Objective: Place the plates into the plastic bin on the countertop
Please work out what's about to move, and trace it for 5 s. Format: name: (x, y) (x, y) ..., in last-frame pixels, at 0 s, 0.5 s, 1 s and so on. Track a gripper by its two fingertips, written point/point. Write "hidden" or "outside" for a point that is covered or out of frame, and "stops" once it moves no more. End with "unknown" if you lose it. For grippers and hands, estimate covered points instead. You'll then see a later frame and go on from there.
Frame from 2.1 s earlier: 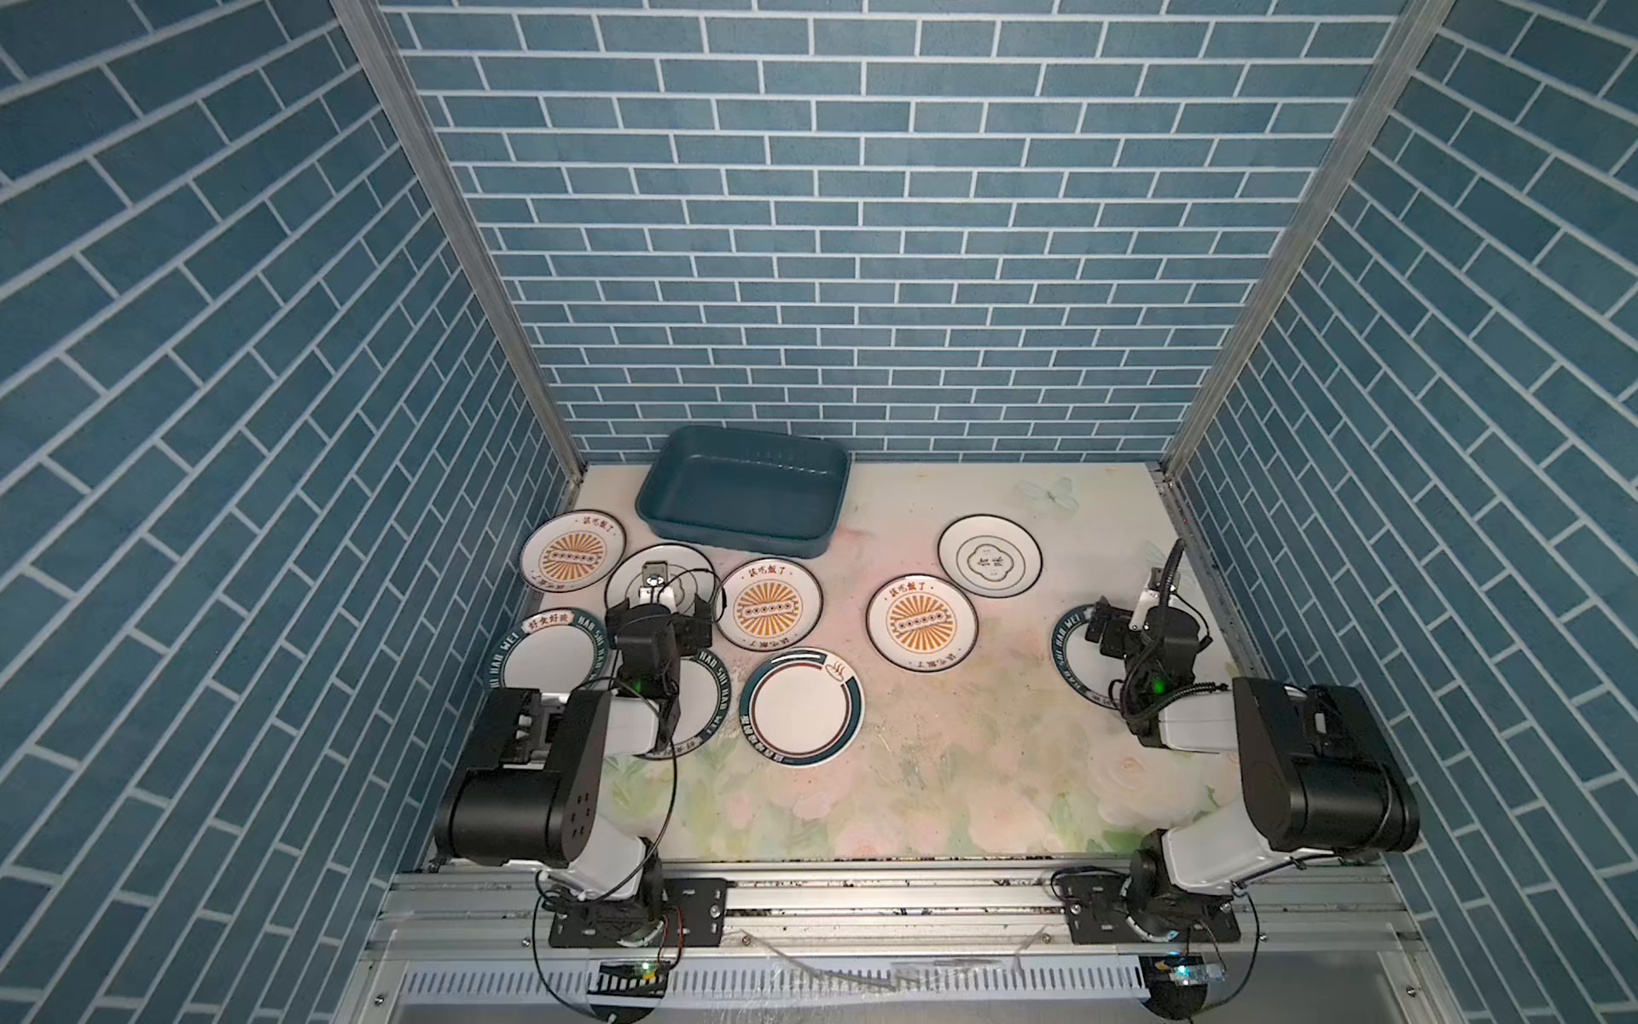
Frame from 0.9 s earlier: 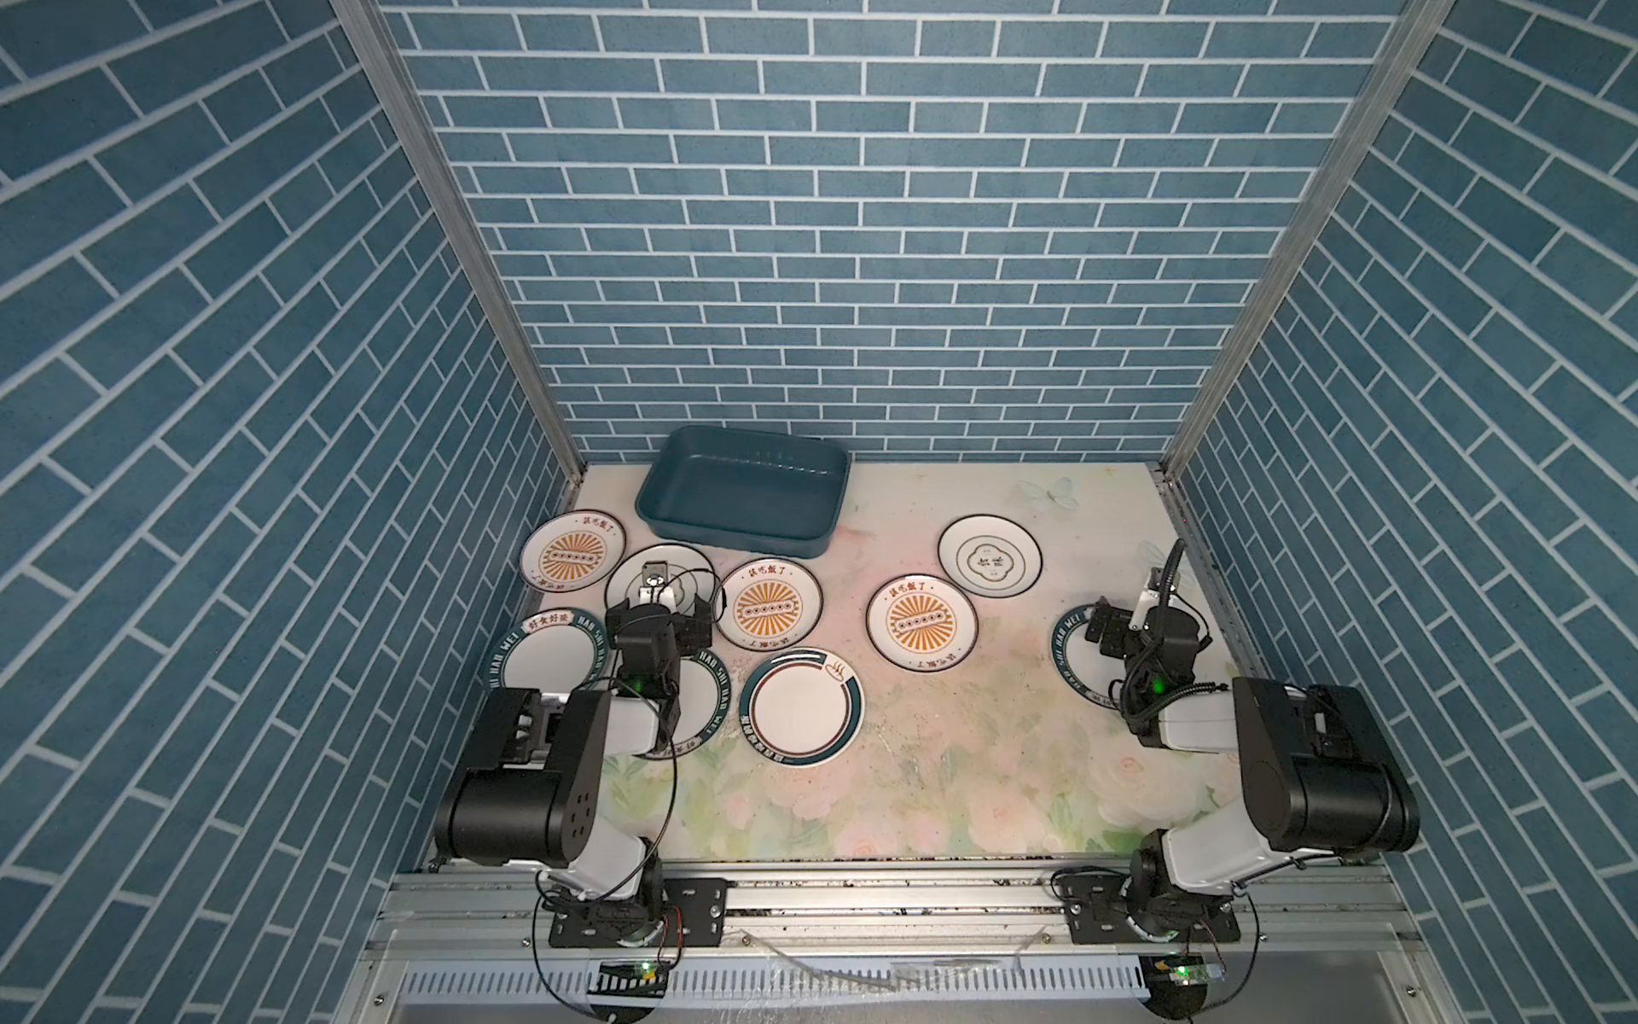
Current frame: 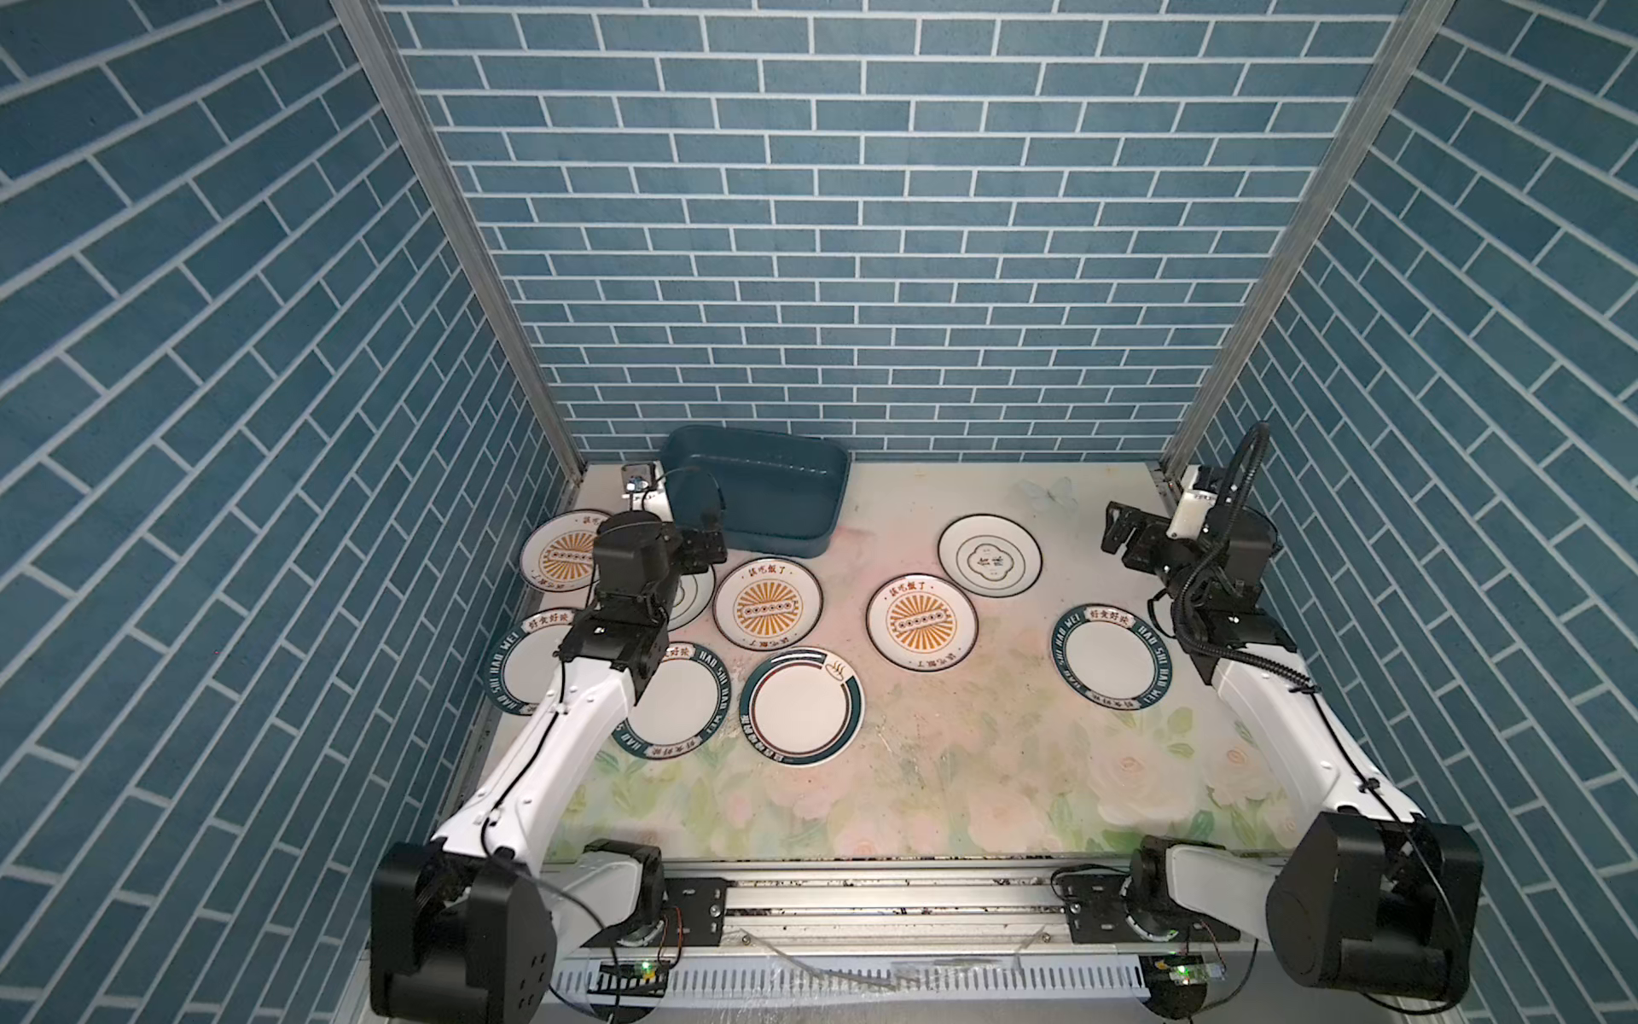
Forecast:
white plate with thin black rim: (988, 556) (988, 556) (988, 556) (988, 556) (988, 556) (988, 556) (987, 554) (987, 546) (987, 519) (944, 463) (893, 459)
robot's left gripper: (646, 511)/(715, 505) (768, 514)/(822, 489) (795, 487)/(844, 465) (853, 507)/(899, 502) (889, 560)/(928, 552) (896, 549)/(934, 540) (892, 550)/(932, 539) (880, 546)/(918, 530) (849, 507)/(883, 482) (845, 497)/(876, 471) (839, 485)/(859, 461)
robot's right gripper: (1110, 507)/(1172, 524) (1020, 477)/(1052, 509) (958, 475)/(986, 506) (1013, 506)/(1049, 548) (1005, 563)/(1034, 601) (1001, 570)/(1017, 600) (1007, 582)/(1011, 593) (1011, 583)/(1012, 585) (1020, 546)/(1020, 548) (967, 491)/(968, 494) (932, 489)/(933, 492)

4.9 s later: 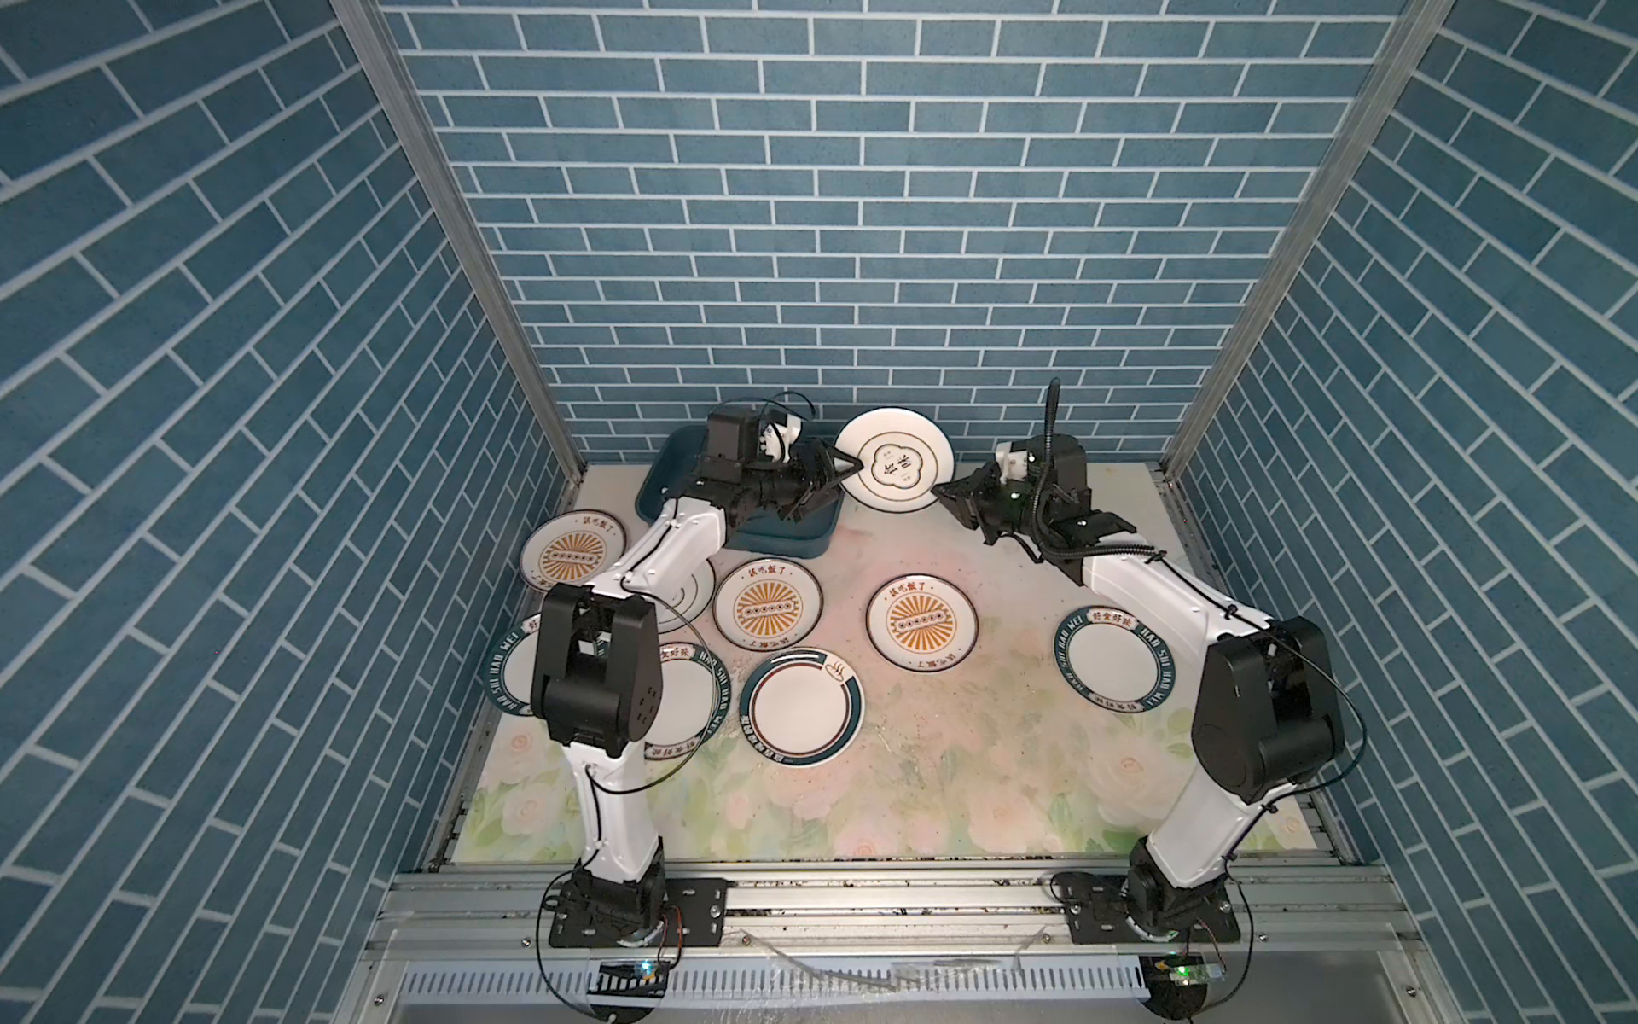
white plate with thin black rim: (893, 458) (891, 466) (872, 458) (795, 458) (752, 492) stops
robot's left gripper: (839, 488)/(861, 463) (849, 474)/(851, 471) (838, 469)/(839, 468) (748, 469)/(749, 468) (717, 495)/(718, 494) (715, 487)/(715, 485) (709, 495)/(718, 485) (696, 495)/(717, 475) (691, 436)/(726, 408) (821, 468)/(860, 456) (884, 499)/(922, 489)
robot's right gripper: (932, 489)/(933, 491) (929, 496)/(930, 498) (927, 479)/(936, 497) (990, 462)/(1014, 497) (1073, 498)/(1104, 538) (1115, 540)/(1149, 586) (1124, 561)/(1159, 610) (1131, 582)/(1164, 635) (1123, 622)/(1149, 678) (1122, 665)/(1137, 722) (1110, 679)/(1117, 726)

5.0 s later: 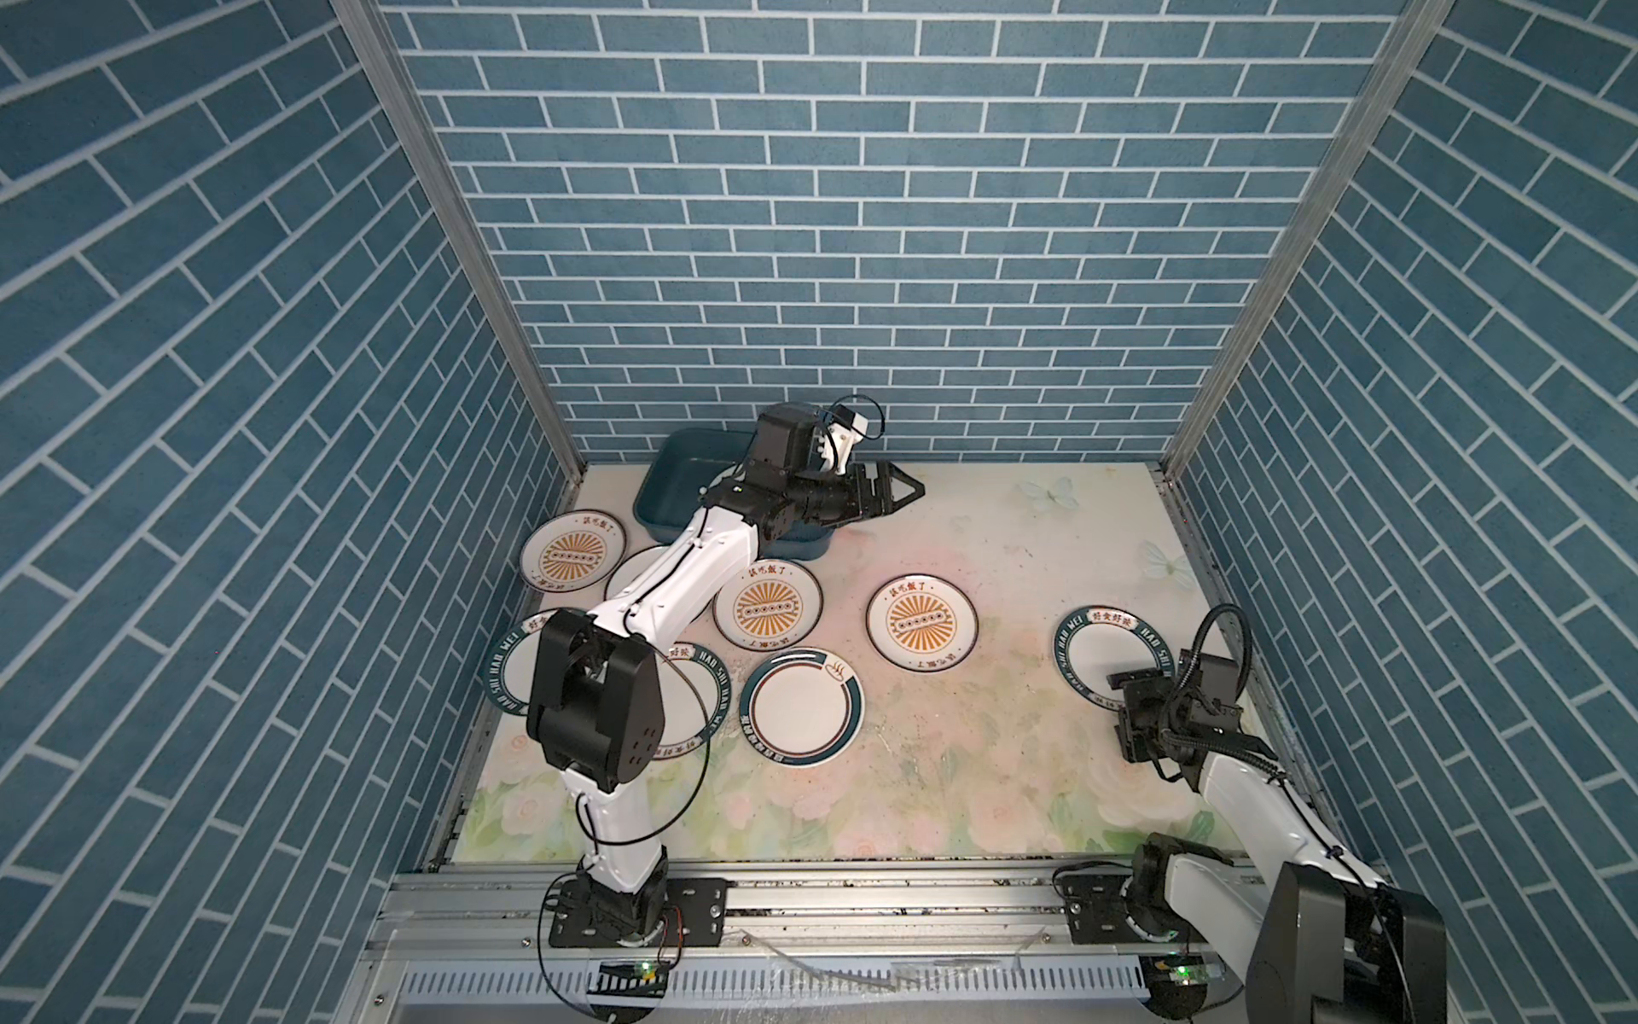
plate with lettered green rim: (1116, 658) (1107, 639) (1095, 614) (1086, 525) (962, 453) (918, 453) (908, 449) (850, 430) (759, 463) (756, 474) (751, 487)
robot's left gripper: (884, 499)/(922, 489) (885, 503)/(923, 492) (881, 506)/(921, 495) (873, 501)/(913, 488) (841, 482)/(877, 460) (862, 472)/(874, 463) (863, 457)/(865, 456) (802, 441)/(803, 440) (725, 481)/(726, 480) (720, 487)/(721, 485) (714, 495)/(715, 493)
robot's right gripper: (1110, 679)/(1117, 726) (1104, 675)/(1104, 687) (1104, 655)/(1104, 658) (1103, 565)/(1104, 567) (988, 492)/(989, 494) (951, 491)/(952, 493) (940, 479)/(945, 495) (949, 477)/(962, 507) (1024, 449)/(1053, 479) (1035, 481)/(1072, 504) (1028, 521)/(1064, 544)

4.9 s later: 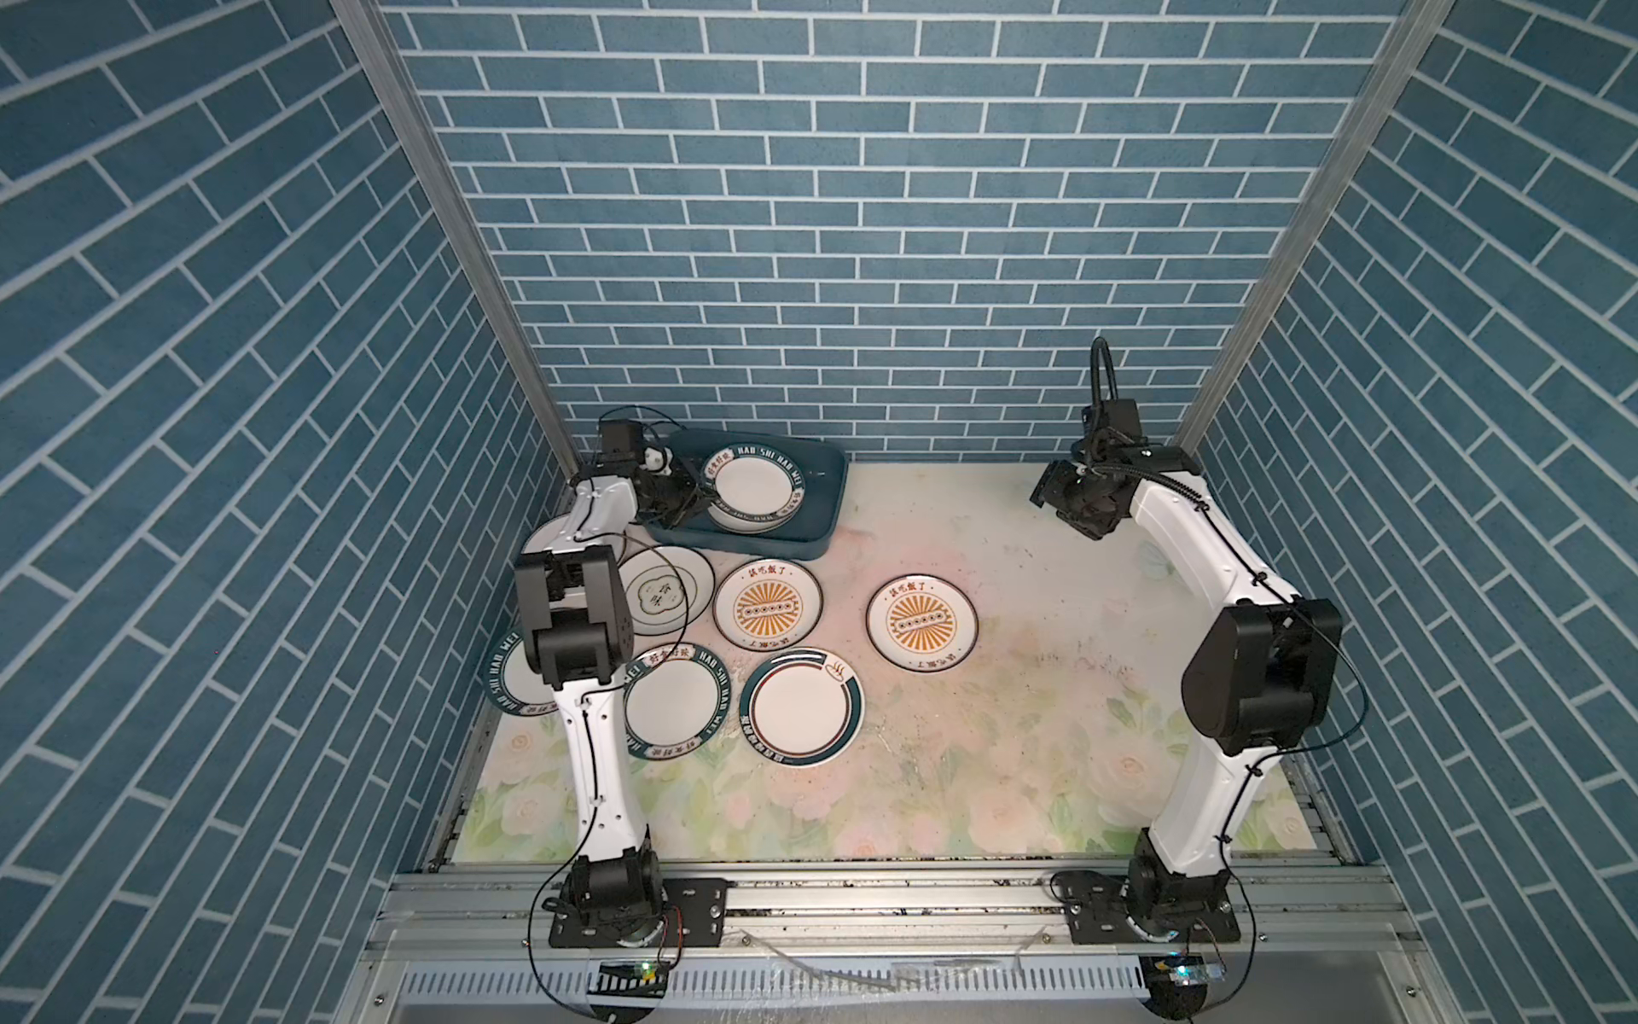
orange sunburst plate: (921, 622) (921, 622) (921, 622) (921, 622) (921, 622) (921, 622) (921, 622) (909, 615) (925, 571) (918, 497) (900, 469)
robot's left gripper: (715, 489)/(716, 487) (711, 491)/(712, 489) (719, 494)/(720, 492) (714, 504)/(732, 480) (703, 495)/(732, 462) (716, 469)/(749, 440) (750, 508)/(784, 484) (754, 511)/(789, 487) (762, 506)/(797, 482) (822, 511)/(853, 493) (837, 501)/(855, 485)
robot's right gripper: (1031, 498)/(1069, 520) (1014, 527)/(1046, 556) (972, 542)/(1002, 568) (973, 561)/(1003, 588) (966, 572)/(994, 597) (961, 597)/(987, 621) (952, 622)/(971, 638) (954, 627)/(956, 628) (968, 587)/(970, 589) (964, 505)/(966, 507) (943, 489)/(944, 491)

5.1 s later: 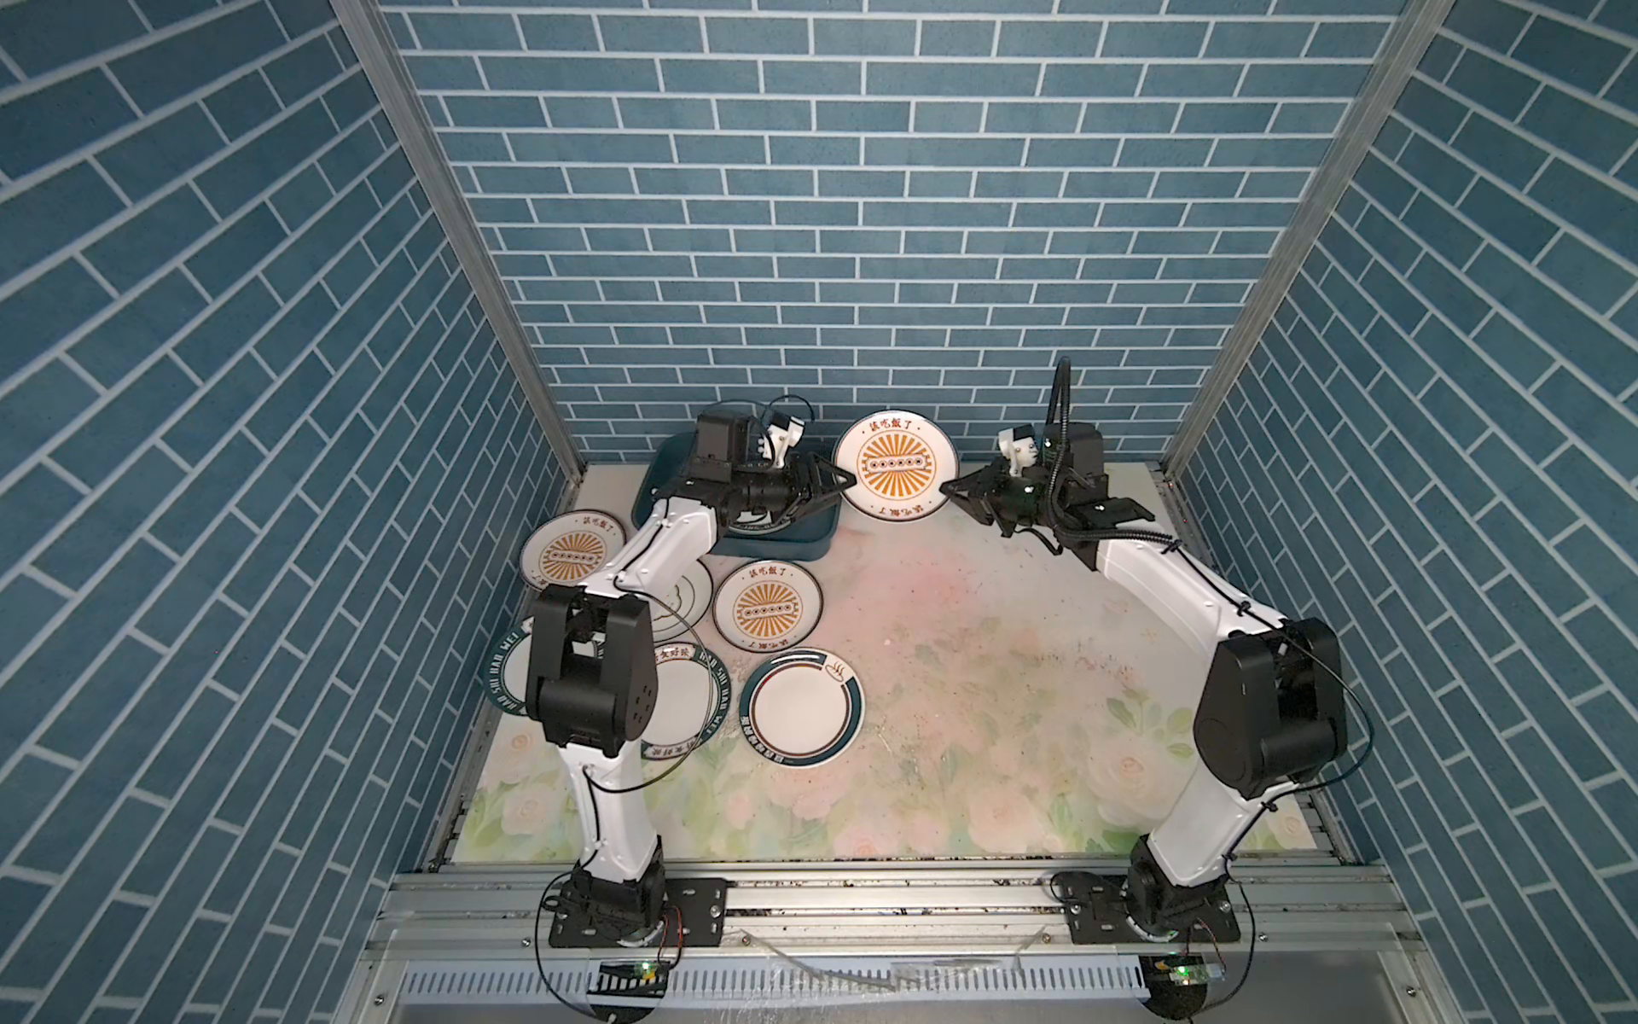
orange sunburst plate: (896, 466) (876, 462) (856, 458) (781, 451) (765, 471) (756, 484) stops
robot's left gripper: (840, 493)/(855, 479) (848, 472)/(849, 471) (823, 466)/(824, 464) (743, 454)/(744, 452) (728, 476)/(729, 474) (727, 493)/(728, 491) (722, 488)/(730, 472) (711, 499)/(736, 466) (718, 499)/(750, 466) (701, 514)/(740, 483) (684, 511)/(730, 483)
robot's right gripper: (939, 488)/(940, 490) (929, 488)/(931, 490) (935, 460)/(957, 491) (983, 456)/(1018, 489) (1008, 487)/(1046, 521) (1015, 496)/(1056, 531) (1017, 496)/(1059, 531) (1016, 499)/(1058, 534) (1017, 508)/(1061, 542) (1012, 524)/(1060, 555) (955, 555)/(998, 577)

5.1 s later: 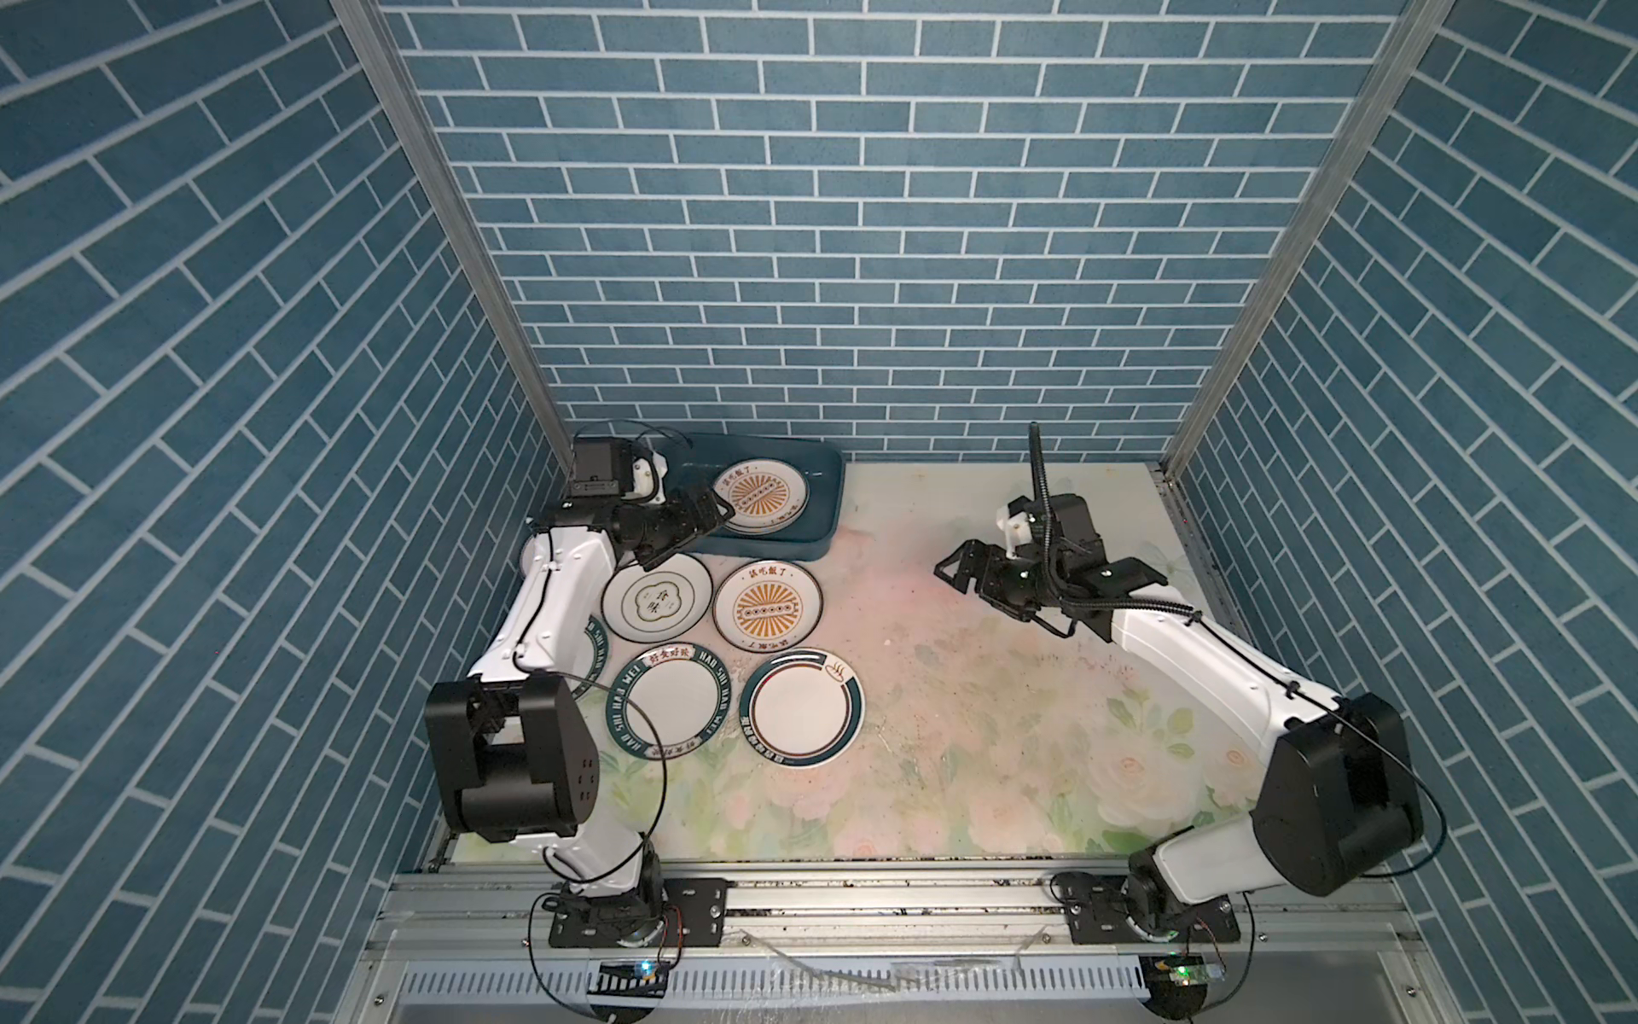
plate with green and red rings: (801, 707) (801, 707) (801, 707) (801, 707) (801, 707) (801, 707) (797, 708) (822, 699) (850, 668) (858, 646) (865, 623)
robot's left gripper: (688, 535)/(733, 506) (688, 584)/(733, 556) (677, 587)/(722, 556) (686, 596)/(731, 569) (719, 655)/(766, 634) (717, 682)/(764, 662) (725, 680)/(769, 658) (733, 644)/(776, 622) (755, 607)/(797, 595) (772, 605)/(808, 592) (784, 614)/(818, 600)
robot's right gripper: (935, 571)/(977, 592) (890, 603)/(932, 620) (891, 596)/(933, 614) (886, 616)/(925, 633) (861, 664)/(893, 675) (843, 701)/(864, 706) (848, 708)/(850, 709) (872, 696)/(874, 697) (899, 671)/(900, 673) (913, 647)/(915, 648) (929, 626)/(930, 627)

